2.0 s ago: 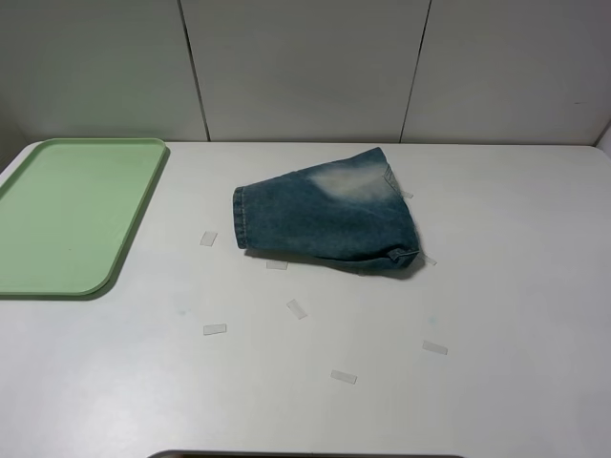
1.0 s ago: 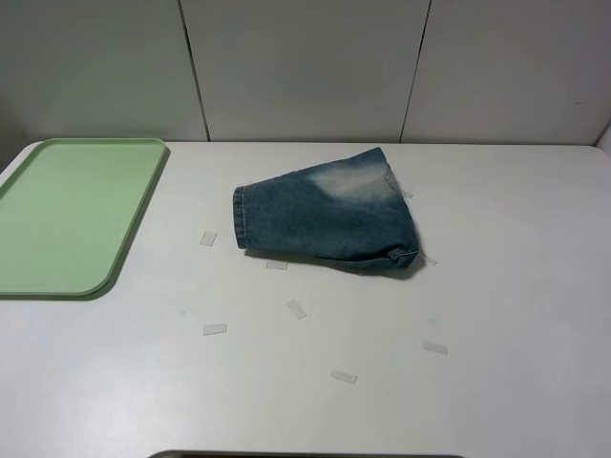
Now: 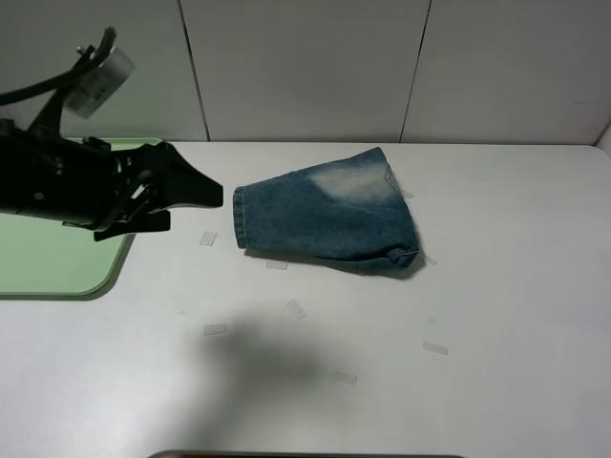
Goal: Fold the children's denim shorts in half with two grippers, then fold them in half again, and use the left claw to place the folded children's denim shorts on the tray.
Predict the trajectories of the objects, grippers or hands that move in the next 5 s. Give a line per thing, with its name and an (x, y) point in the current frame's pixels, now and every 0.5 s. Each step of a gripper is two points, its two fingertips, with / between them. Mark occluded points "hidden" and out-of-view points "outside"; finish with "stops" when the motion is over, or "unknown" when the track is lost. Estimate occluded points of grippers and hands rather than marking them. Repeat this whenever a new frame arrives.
folded blue denim shorts: (331, 214) (331, 214) (331, 214) (331, 214) (331, 214) (332, 214) (347, 212) (351, 213) (308, 220) (214, 221) (143, 212)
left gripper: (222, 196)/(170, 221) (215, 164)/(173, 195) (233, 173)/(196, 204) (263, 180)/(227, 207) (290, 196)/(254, 215) (310, 190)/(275, 211) (314, 197)/(293, 210) (308, 203)/(301, 207) (271, 191)/(264, 195) (186, 187)/(180, 190) (122, 177)/(115, 180)

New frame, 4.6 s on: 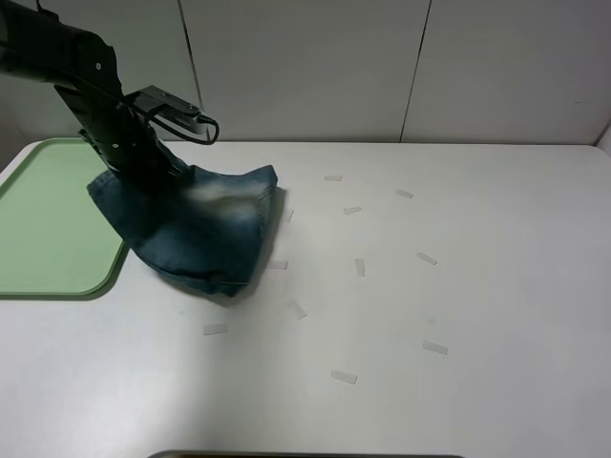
folded blue denim shorts: (188, 221) (126, 209) (79, 196) (63, 196) (59, 203) stops
left gripper: (162, 186)/(157, 189) (106, 173)/(99, 176) (57, 162)/(50, 166) (41, 163)/(34, 167) (55, 158)/(23, 175) (68, 153)/(16, 178) (73, 170)/(34, 187) (80, 198)/(65, 202) (44, 206)/(32, 210) outside outside

